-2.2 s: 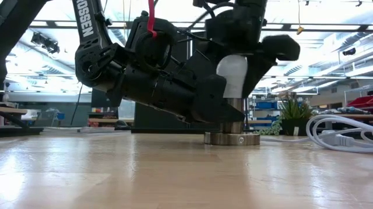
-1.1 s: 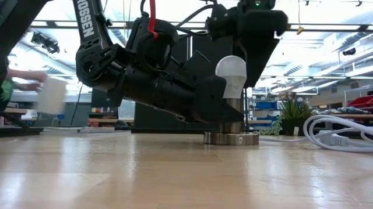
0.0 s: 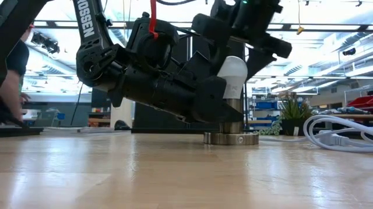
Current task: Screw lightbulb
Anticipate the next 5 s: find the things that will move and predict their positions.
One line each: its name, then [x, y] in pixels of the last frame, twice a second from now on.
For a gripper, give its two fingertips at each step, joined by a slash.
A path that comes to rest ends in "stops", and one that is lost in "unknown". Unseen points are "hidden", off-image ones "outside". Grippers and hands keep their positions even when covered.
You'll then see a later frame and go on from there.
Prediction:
robot's right gripper: [211, 79]/[239, 83] [214, 89]/[242, 94] [216, 87]/[235, 92] [219, 91]/[235, 93] [234, 106]/[238, 100] [242, 81]/[246, 85] [230, 83]/[251, 95] [227, 79]/[250, 91] [236, 40]/[256, 55] [233, 39]/[253, 53] [224, 53]/[245, 63]

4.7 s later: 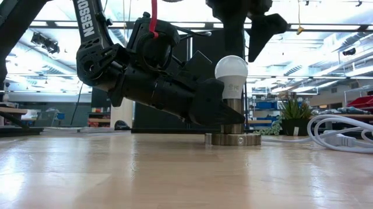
robot's right gripper: [231, 50]/[251, 61] [218, 63]/[239, 71] [220, 84]/[240, 87] [226, 87]/[241, 90] [243, 88]/[226, 90] [249, 89]/[224, 90] [228, 83]/[236, 88] [224, 92]/[247, 92] [225, 96]/[241, 96] [239, 98]/[238, 97] [249, 98]/[223, 94]

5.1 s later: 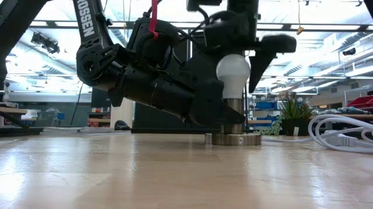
robot's right gripper: [251, 93]/[225, 90] [269, 67]/[254, 74] [226, 69]/[242, 74] [222, 94]/[239, 94] [232, 94]/[235, 96] [251, 96]/[231, 95] [249, 78]/[234, 79] [236, 72]/[254, 79] [238, 78]/[258, 81] [266, 77]/[271, 76] [255, 67]/[261, 65]

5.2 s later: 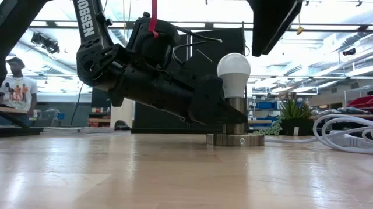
white light bulb: [234, 76] [235, 73] [233, 73] [231, 74] [230, 74] [230, 74] [230, 85] [230, 126] [250, 126] [258, 127] [262, 127]
robot's left gripper: [236, 124]/[245, 124] [239, 126]/[248, 125] [234, 125]/[245, 125] [232, 125]/[243, 125] [231, 126]/[242, 125] [231, 126]/[242, 125] [231, 126]/[242, 125] [232, 126]/[243, 125] [237, 108]/[256, 103] [238, 81]/[255, 78] [236, 95]/[244, 96]
robot's right gripper: [256, 56]/[264, 55] [273, 91]/[284, 86] [241, 89]/[256, 89] [225, 85]/[241, 83] [250, 99]/[264, 92] [238, 84]/[251, 85] [247, 102]/[259, 95] [264, 109]/[277, 103] [265, 88]/[283, 93] [268, 54]/[285, 66] [292, 68]/[302, 70]

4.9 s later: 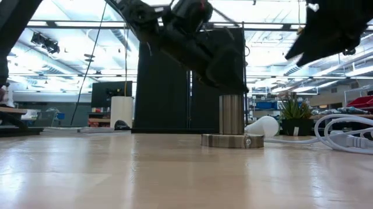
white light bulb: [262, 127] [261, 127] [259, 127] [261, 127] [258, 127] [255, 127] [250, 127] [248, 127] [243, 126] [236, 126] [229, 126]
robot's left gripper: [238, 91]/[248, 91] [230, 105]/[236, 108] [226, 100]/[230, 103] [193, 92]/[195, 92] [180, 95]/[182, 94] [180, 94]/[183, 93] [181, 94]/[184, 92] [180, 96]/[182, 94] [180, 96]/[182, 94] [182, 101]/[183, 102] [185, 112]/[187, 117]
robot's right gripper: [285, 57]/[296, 64] [285, 90]/[295, 85] [269, 91]/[278, 90] [268, 102]/[276, 99] [253, 117]/[260, 113] [251, 128]/[254, 125] [241, 136]/[247, 131] [237, 136]/[245, 131] [236, 135]/[240, 134] [230, 111]/[231, 116] [235, 117]/[242, 118]

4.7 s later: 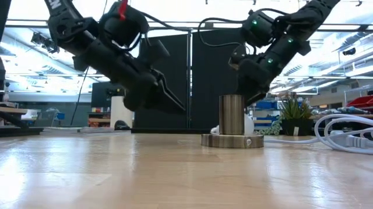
white light bulb: [234, 126] [225, 126] [217, 125] [192, 126] stops
robot's left gripper: [185, 109]/[186, 113] [186, 111]/[188, 115] [185, 115]/[185, 119] [183, 116]/[184, 121] [181, 115]/[182, 119] [175, 99]/[176, 100] [171, 88]/[171, 85] [172, 37]/[165, 22] [116, 45]/[97, 32] [34, 94]/[33, 94] [26, 106]/[25, 106]
robot's right gripper: [229, 110]/[232, 113] [243, 125]/[247, 125] [229, 125]/[232, 127] [221, 122]/[226, 123] [219, 107]/[222, 112] [227, 70]/[229, 78] [240, 51]/[240, 62] outside/[266, 16] outside outside/[354, 24] outside/[356, 66]

